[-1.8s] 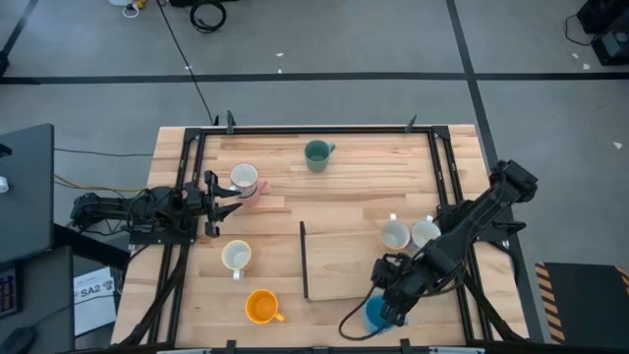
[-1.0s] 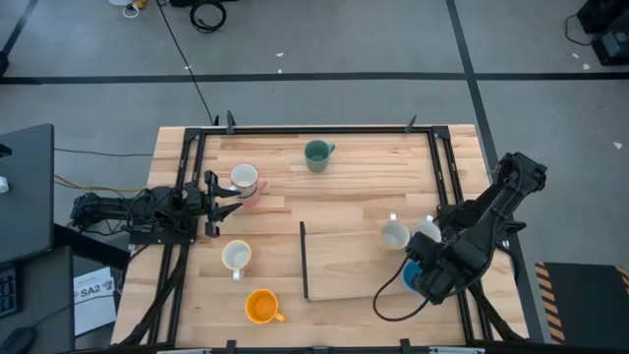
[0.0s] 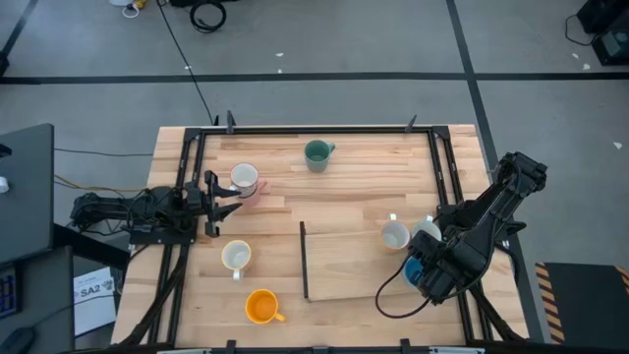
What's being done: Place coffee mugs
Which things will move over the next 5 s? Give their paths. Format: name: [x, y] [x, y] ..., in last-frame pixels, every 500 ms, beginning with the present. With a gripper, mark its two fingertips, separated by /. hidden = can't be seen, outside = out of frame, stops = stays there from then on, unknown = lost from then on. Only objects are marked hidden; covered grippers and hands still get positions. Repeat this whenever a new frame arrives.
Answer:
robot's left gripper: [241, 194]/[242, 203] [241, 194]/[242, 203] [241, 194]/[242, 203] [241, 194]/[242, 203] [241, 194]/[242, 203] [241, 194]/[242, 203] [240, 193]/[241, 202] [236, 171]/[238, 181] [255, 173]/[258, 183] [251, 182]/[253, 191] [245, 184]/[247, 192]
robot's right gripper: [428, 260]/[429, 259] [429, 259]/[430, 257] [428, 259]/[431, 255] [428, 260]/[432, 254] [426, 262]/[434, 253] [429, 265]/[437, 255] [431, 267]/[439, 257] [398, 237]/[406, 227] [367, 219]/[372, 207] [359, 209]/[363, 198] [358, 210]/[362, 198]

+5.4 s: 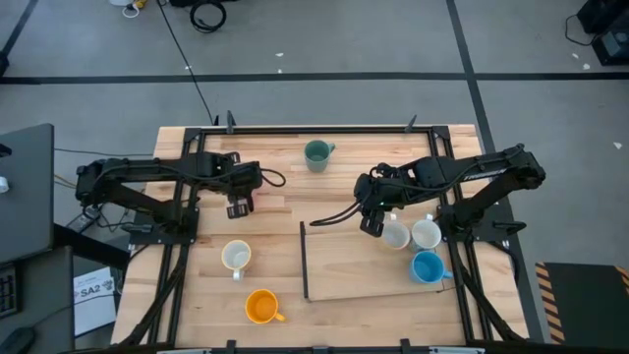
white patterned mug: hidden hidden [261, 171] [282, 199] [305, 225] [321, 239] [334, 249] [335, 251] [335, 249] [331, 248] [338, 234]
robot's left gripper: [246, 187]/[246, 190] [246, 188]/[246, 189] [260, 185]/[260, 186] [275, 216]/[274, 216] [292, 235]/[291, 236] [310, 245]/[309, 246] [319, 253]/[318, 254] [320, 255]/[319, 255] [320, 252]/[319, 253] [315, 254]/[314, 255] [323, 240]/[323, 240]
robot's right gripper: [358, 210]/[362, 198] [358, 209]/[362, 197] [344, 209]/[346, 196] [322, 208]/[320, 193] [319, 224]/[312, 209] [333, 233]/[323, 221] [352, 248]/[340, 238] [349, 248]/[338, 237] [347, 247]/[335, 237] [344, 249]/[333, 239] [360, 237]/[350, 226]

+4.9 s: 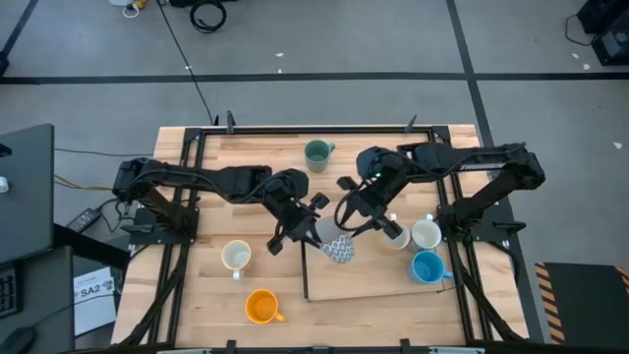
white patterned mug: [334, 240] [345, 225] [347, 230] [348, 233] [348, 241] hidden hidden hidden hidden hidden hidden
robot's left gripper: [321, 244]/[320, 244] [336, 228]/[336, 229] [337, 238]/[336, 238] [337, 241]/[337, 242] [340, 245]/[340, 246] [341, 248]/[341, 248] [337, 252]/[336, 252] [337, 252]/[335, 254] [340, 251]/[336, 257] [323, 239]/[319, 246] [275, 222]/[273, 230]
robot's right gripper: [353, 239]/[343, 228] [380, 225]/[372, 213] [381, 222]/[373, 210] [378, 224]/[370, 212] [379, 225]/[371, 213] [396, 225]/[388, 214] [397, 224]/[389, 212] [395, 224]/[387, 212] [395, 224]/[387, 212] [377, 220]/[370, 207] [342, 230]/[335, 218]

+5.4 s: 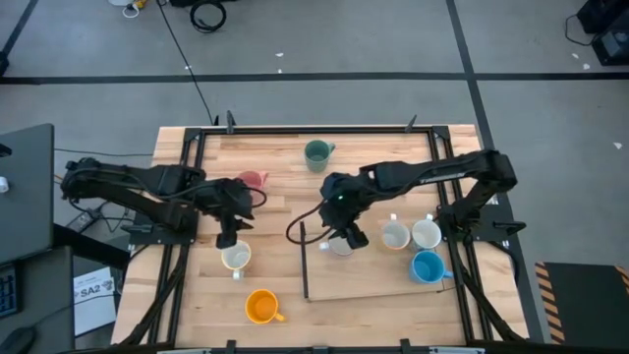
white patterned mug: [340, 243] [340, 243] [340, 243] [341, 243] [343, 244] [349, 241] [358, 238] [361, 239] stops
robot's right gripper: [329, 239]/[323, 228] [330, 238]/[324, 227] [332, 238]/[327, 228] [331, 241]/[327, 233] [336, 237]/[335, 236] [348, 231]/[348, 230] [361, 229]/[360, 227] [360, 227]/[360, 225] [361, 230]/[361, 228] stops

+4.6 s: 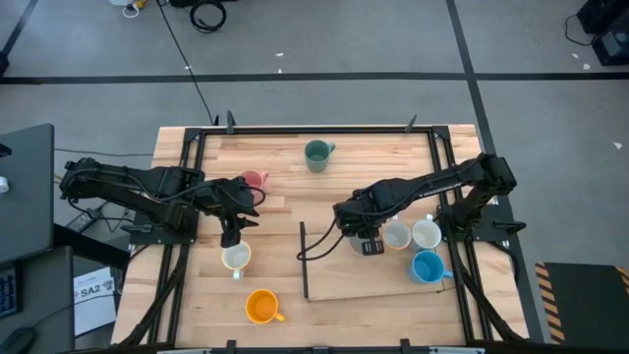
robot's left gripper: [259, 217]/[259, 224] [259, 217]/[259, 224] [259, 217]/[259, 224] [259, 217]/[259, 224] [257, 209]/[259, 216] [262, 255]/[262, 262] [265, 285]/[264, 293] [259, 287]/[258, 295] [259, 289]/[259, 297] stops
robot's right gripper: [361, 232]/[360, 228] [361, 234]/[360, 225] [362, 234]/[360, 225] [363, 231]/[361, 221] [354, 226]/[353, 216] [348, 226]/[347, 217] [347, 226]/[345, 217] [347, 226]/[346, 217] [347, 226]/[346, 217] [347, 227]/[346, 217] [361, 221]/[358, 211]

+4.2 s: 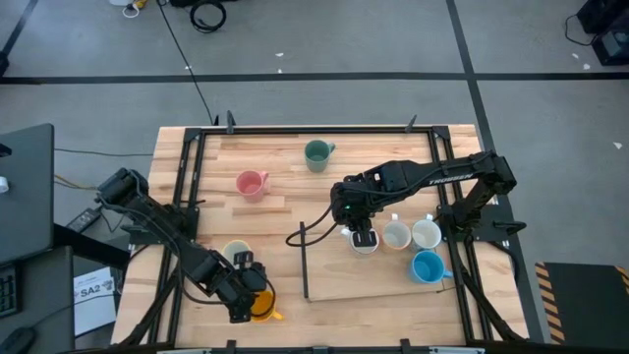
orange-yellow mug: [260, 306] [267, 310] [274, 314] [290, 310] [338, 274] [342, 277] [339, 276] stops
robot's left gripper: [259, 289]/[259, 297] [259, 291]/[259, 293] [259, 305]/[259, 306] [296, 283]/[296, 284] [341, 256]/[341, 256] [343, 262]/[343, 262] [339, 256]/[339, 258] [337, 261]/[337, 263] [337, 260]/[337, 265] [339, 257]/[338, 264] [304, 241]/[303, 250]
robot's right gripper: [347, 226]/[346, 217] [351, 227]/[349, 217] [366, 217]/[365, 207] [374, 216]/[372, 206] [390, 213]/[387, 202] [404, 201]/[401, 190] [400, 202]/[398, 192] [400, 202]/[397, 192] [400, 202]/[397, 192] [393, 214]/[391, 203] [368, 236]/[366, 226]

